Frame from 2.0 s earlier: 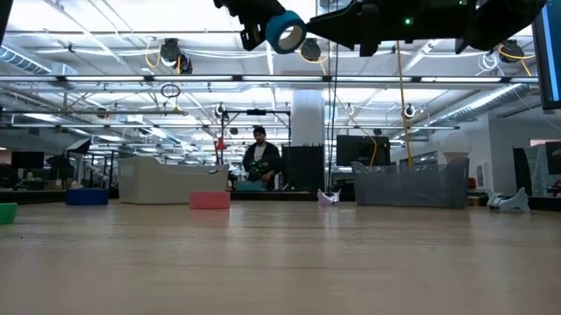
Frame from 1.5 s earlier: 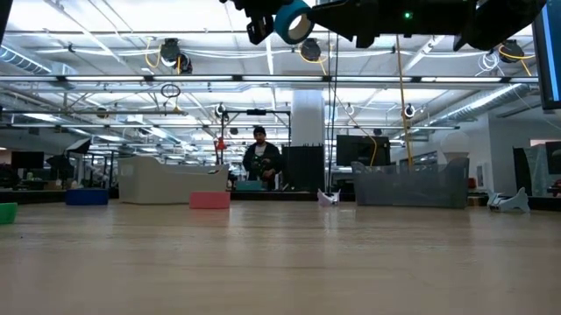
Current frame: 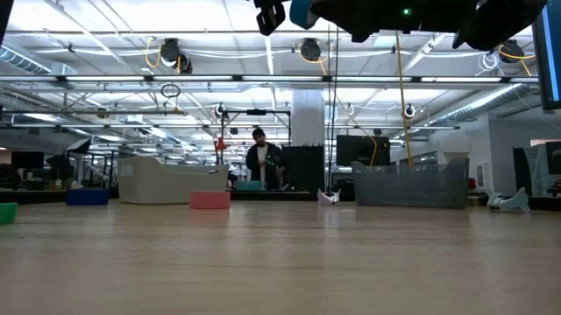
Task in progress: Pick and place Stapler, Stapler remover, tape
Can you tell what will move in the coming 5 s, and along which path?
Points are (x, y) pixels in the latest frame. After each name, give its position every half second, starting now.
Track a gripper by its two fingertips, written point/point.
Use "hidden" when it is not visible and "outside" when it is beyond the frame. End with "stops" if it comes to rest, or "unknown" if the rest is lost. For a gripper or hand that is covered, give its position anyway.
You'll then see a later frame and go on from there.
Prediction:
teal tape roll: (304, 10) (307, 13) (311, 29) (311, 24) (281, 8) (216, 4) (143, 2) (110, 2) (104, 3) (102, 12) (86, 19)
robot's left gripper: outside (282, 30)/(282, 26) (194, 90)/(194, 90) (156, 108)/(157, 109) (133, 119)/(133, 120) (147, 91)/(147, 90) (109, 88)/(106, 86) (103, 87)/(99, 85) (117, 47)/(114, 43) (91, 74)/(87, 70) (86, 87)/(82, 84)
robot's right gripper: (310, 5)/(313, 4) (310, 10)/(311, 10) (308, 31)/(308, 31) (312, 24)/(311, 24) (287, 4)/(287, 6) (210, 2)/(210, 4) outside outside outside outside (86, 21)/(90, 25)

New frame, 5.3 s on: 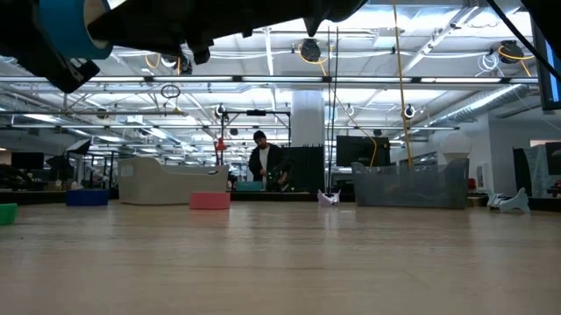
teal tape roll: (76, 23) (79, 29) (83, 26) (82, 24) (82, 28) (82, 33) (84, 53) (58, 58) hidden hidden hidden
robot's left gripper: (72, 75)/(67, 71) (95, 49)/(88, 44) (104, 65)/(79, 53) (111, 47)/(85, 34) (118, 34)/(92, 21) (125, 51)/(115, 46) (106, 93)/(102, 90) (87, 93)/(83, 90) outside outside outside
robot's right gripper: (92, 28)/(95, 31) (93, 32)/(96, 35) (96, 35)/(99, 39) (95, 33)/(99, 38) (97, 27)/(100, 31) (100, 35)/(104, 41) (120, 88)/(127, 95) (141, 119)/(146, 123) (158, 135)/(161, 137) (154, 112)/(157, 114) (152, 103)/(155, 105)

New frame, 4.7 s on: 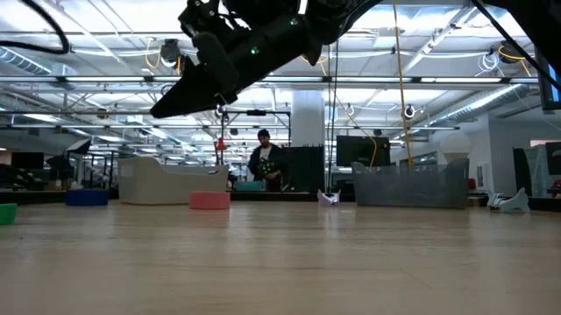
robot's left gripper: outside outside outside outside outside outside (46, 17)/(36, 1) outside outside outside outside
robot's right gripper: (152, 106)/(155, 108) (154, 107)/(157, 109) (162, 120)/(165, 121) (166, 94)/(168, 96) (166, 92)/(169, 94) (217, 144)/(217, 140) (211, 138)/(211, 133) (221, 149)/(219, 142) (225, 159)/(223, 154) (223, 178)/(221, 174) (213, 188)/(212, 184)

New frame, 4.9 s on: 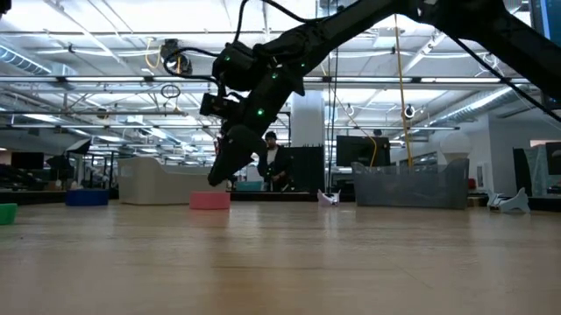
pink tape roll: (209, 200) (211, 200) (212, 200) (212, 200) (213, 200) (213, 191) (203, 130) (185, 36) (200, 17) (211, 1) hidden
robot's right gripper: (212, 182)/(211, 179) (215, 194)/(215, 191) (214, 192)/(214, 187) (214, 185)/(213, 181) (211, 194)/(210, 190) (217, 211)/(217, 209) (195, 125)/(195, 125) (181, 7)/(180, 9) outside outside outside

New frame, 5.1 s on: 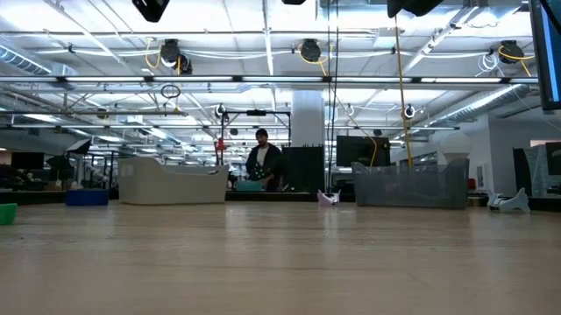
pink tape roll: hidden (209, 0) hidden hidden (174, 24) (71, 68) (9, 94) hidden hidden hidden hidden
robot's left gripper: outside outside outside outside (201, 13)/(200, 8) (118, 91)/(118, 86) outside outside outside outside outside
robot's right gripper: outside outside outside outside (219, 30)/(229, 23) (254, 81)/(264, 66) (255, 82)/(266, 68) (254, 78)/(266, 65) stops

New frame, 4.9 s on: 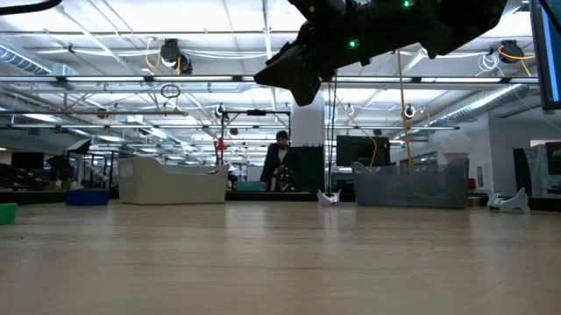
dark blue tape roll: (87, 198) (87, 198) (87, 198) (87, 198) (87, 198) (87, 198) (87, 198) (87, 198) (87, 198) (82, 198) (79, 176)
robot's left gripper: outside outside outside outside (63, 86)/(62, 87) (99, 112)/(101, 113) (94, 160)/(97, 161) (90, 180)/(94, 180) (87, 193)/(95, 195) (75, 210)/(84, 212) (97, 190)/(99, 191)

